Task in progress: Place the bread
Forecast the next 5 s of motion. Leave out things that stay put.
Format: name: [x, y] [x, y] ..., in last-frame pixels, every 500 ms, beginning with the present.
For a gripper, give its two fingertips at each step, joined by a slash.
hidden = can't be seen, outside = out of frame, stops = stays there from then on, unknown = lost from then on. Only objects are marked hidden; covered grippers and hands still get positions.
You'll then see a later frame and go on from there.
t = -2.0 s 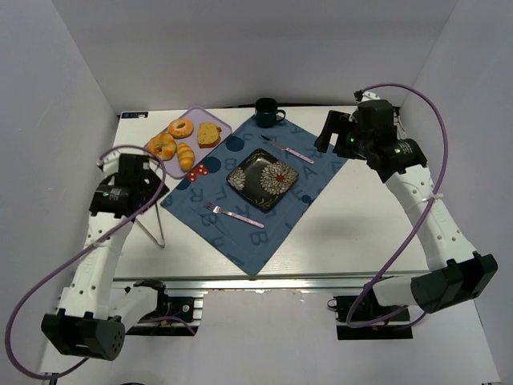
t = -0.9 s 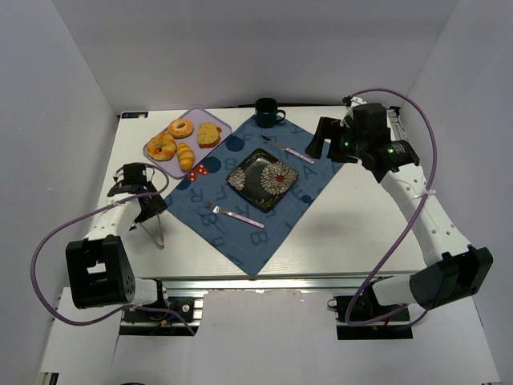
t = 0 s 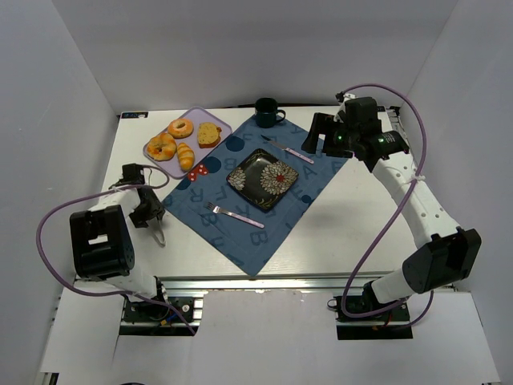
metal tongs: [149, 217] [139, 170] [171, 130] [178, 142] [181, 155] [183, 146] [234, 152] [264, 176] [267, 183] [262, 181] [251, 158]
striped croissant: [185, 156] [185, 156] [185, 156] [185, 156] [184, 156] [186, 140] [242, 145] [274, 169] [277, 177] [271, 181] [269, 181]
robot's left gripper: [148, 226]/[160, 219] [136, 192]/[146, 185] [178, 142]/[189, 137] [178, 155]/[191, 150] [178, 173]/[191, 168] [182, 161]/[189, 158] [226, 160]/[234, 158] [263, 189]/[270, 190] [261, 191]/[268, 192] [252, 195]/[266, 196] [253, 172]/[271, 173]
robot's right gripper: [303, 146]/[327, 149] [301, 144]/[325, 147] [299, 137]/[324, 140] [298, 137]/[322, 140] [298, 138]/[322, 141] [298, 138]/[321, 141] [308, 121]/[334, 127] [314, 121]/[341, 128] [315, 126]/[342, 132] [314, 128]/[340, 135] [313, 129]/[339, 136]

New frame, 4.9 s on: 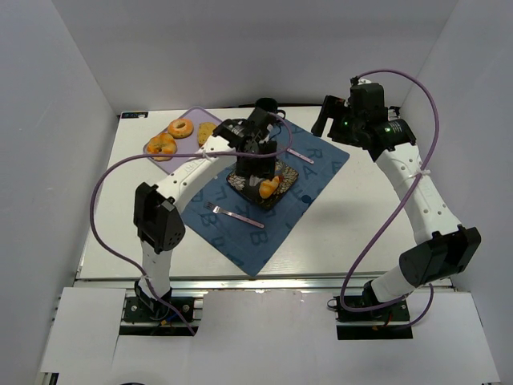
metal tongs: [264, 166] [207, 132] [174, 130] [165, 136] [165, 139] [167, 144] [168, 144] [170, 139] [199, 138] [242, 164] [245, 172]
round twisted bread roll: [161, 147] [161, 147] [161, 147] [161, 147] [161, 147] [163, 146] [163, 145] [168, 140] [209, 131] [254, 159] [251, 172]
robot's left gripper: [253, 180]/[271, 181] [208, 147]/[225, 142] [171, 145]/[187, 138] [161, 151]/[175, 144] [166, 153]/[180, 145] [173, 156]/[181, 152] [173, 153]/[179, 149] [171, 148]/[177, 145] [205, 145]/[211, 142] [242, 173]/[248, 170] [241, 183]/[249, 180]
robot's right gripper: [313, 129]/[339, 136] [312, 129]/[337, 136] [308, 130]/[333, 137] [306, 128]/[330, 135] [305, 128]/[330, 135] [305, 127]/[329, 134] [305, 126]/[329, 133] [304, 127]/[328, 134] [316, 128]/[341, 136] [324, 132]/[350, 141] [325, 137]/[351, 146]

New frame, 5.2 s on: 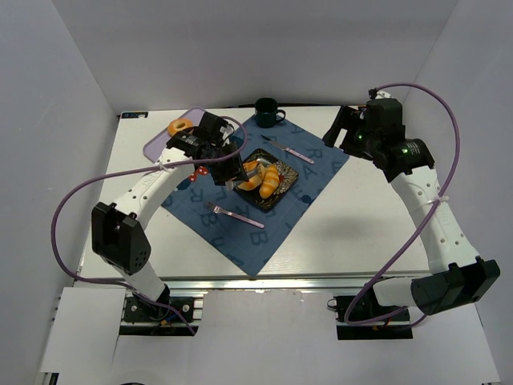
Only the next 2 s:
metal tongs: [246, 174] [243, 159] [141, 175] [141, 205] [145, 224]
robot's left gripper: [238, 186]/[249, 182] [234, 167]/[247, 163] [146, 191]/[157, 182] [141, 220]/[152, 213] [140, 240]/[157, 228]

